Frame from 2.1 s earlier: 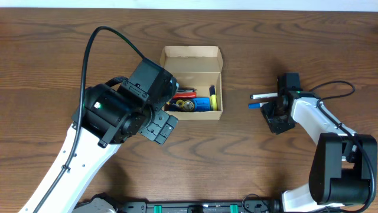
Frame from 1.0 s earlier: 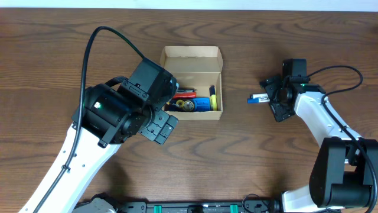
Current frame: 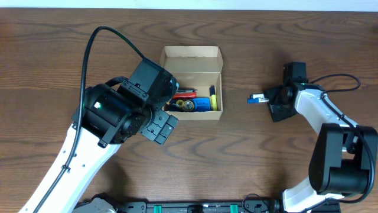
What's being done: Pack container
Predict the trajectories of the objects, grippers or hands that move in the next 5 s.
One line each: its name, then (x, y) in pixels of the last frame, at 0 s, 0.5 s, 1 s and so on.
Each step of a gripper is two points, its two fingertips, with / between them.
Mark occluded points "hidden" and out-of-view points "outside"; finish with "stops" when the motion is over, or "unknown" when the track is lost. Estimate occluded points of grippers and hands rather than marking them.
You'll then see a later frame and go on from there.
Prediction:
blue-capped white marker: (266, 99) (266, 99) (267, 102) (268, 106) (267, 103) (252, 86) (218, 68) (197, 73) (196, 81) hidden hidden
robot's right gripper: (267, 98)/(273, 115) (266, 95)/(272, 112) (267, 99)/(272, 112) (269, 105)/(270, 108) (267, 105)/(267, 107) (258, 73)/(259, 74) (214, 65)/(215, 66) (193, 75)/(194, 74) (191, 85)/(191, 83) (187, 96)/(187, 94) (186, 106)/(187, 88)

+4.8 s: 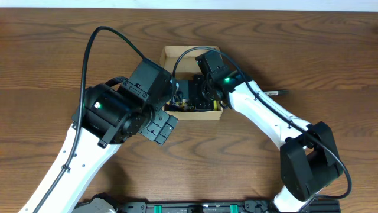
black-capped white marker: (269, 93) (269, 93) (269, 93) (269, 93) (269, 93) (269, 93) (269, 93) (269, 93) (270, 99) (270, 98) (267, 74)
robot's right gripper: (187, 103)/(186, 92) (182, 98)/(190, 68) (200, 79)/(225, 54) (245, 55)/(276, 64) (266, 73)/(279, 97) (263, 86)/(271, 107) (270, 90)/(276, 109) (271, 89)/(276, 106) (273, 94)/(275, 101) (271, 98)/(272, 100) (274, 81)/(275, 82)

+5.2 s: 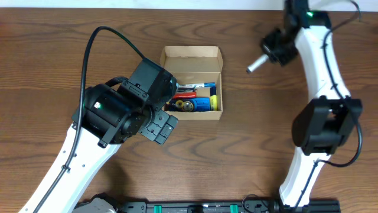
black-capped white marker: (265, 57) (201, 58) (187, 83) hidden (191, 96) stops
robot's left gripper: (137, 106)/(166, 126) (137, 106)/(166, 126) (137, 106)/(166, 126) (137, 106)/(166, 126) (136, 105)/(165, 125) (136, 105)/(165, 125) (143, 83)/(174, 102) (121, 60)/(150, 64) (143, 67)/(160, 65) (156, 72)/(157, 72) (163, 66)/(163, 66)
robot's right gripper: (264, 55)/(265, 57) (197, 57)/(198, 56) (185, 89)/(185, 87) (194, 104)/(191, 88) (190, 94)/(194, 65) (215, 69)/(240, 49) (239, 73)/(264, 71) (234, 76)/(257, 78) (235, 71)/(247, 75) (227, 73)/(227, 73) (216, 67)/(216, 67)

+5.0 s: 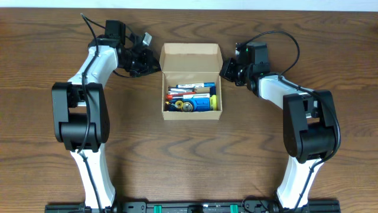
cardboard box with hinged lid: (192, 81) (192, 74) (193, 73) (194, 72) (194, 74) (194, 81) (193, 90) stops
robot's left gripper: (163, 67)/(163, 67) (165, 60)/(165, 60) (166, 57)/(166, 57) (166, 57)/(166, 57) (166, 54)/(167, 53) (163, 45)/(163, 45) (159, 73)/(159, 73) (162, 89)/(163, 89) (167, 96)/(168, 96) (167, 100)/(168, 100) (157, 92)/(157, 92)
robot's right gripper: (216, 68)/(216, 68) (215, 57)/(215, 57) (214, 55)/(214, 55) (218, 50)/(218, 50) (217, 48)/(217, 48) (215, 50)/(215, 50) (220, 67)/(220, 67) (216, 90)/(216, 90) (218, 100)/(218, 100) (217, 100)/(217, 100) (248, 75)/(248, 75)

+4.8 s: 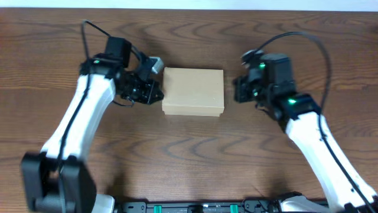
robot's left gripper: (162, 96)/(162, 96) (149, 97)/(149, 97) (145, 101)/(146, 101) (141, 114)/(141, 114) (138, 150)/(139, 150) (134, 165)/(150, 173) (130, 164)/(155, 175) (122, 152)/(150, 166) (110, 132)/(140, 142) (113, 136)/(141, 143) (113, 135)/(141, 143)
robot's right gripper: (237, 79)/(237, 79) (235, 77)/(235, 77) (222, 75)/(222, 75) (231, 85)/(231, 85) (254, 127)/(254, 127) (247, 170)/(264, 163) (241, 185)/(265, 175) stops

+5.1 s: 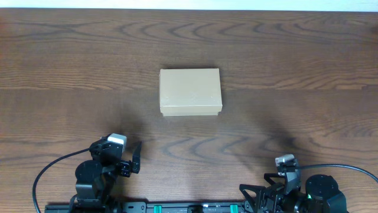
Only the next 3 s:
robot's right gripper: (241, 186)/(264, 176) (242, 180)/(266, 169) (234, 162)/(259, 143) (227, 164)/(250, 148) stops

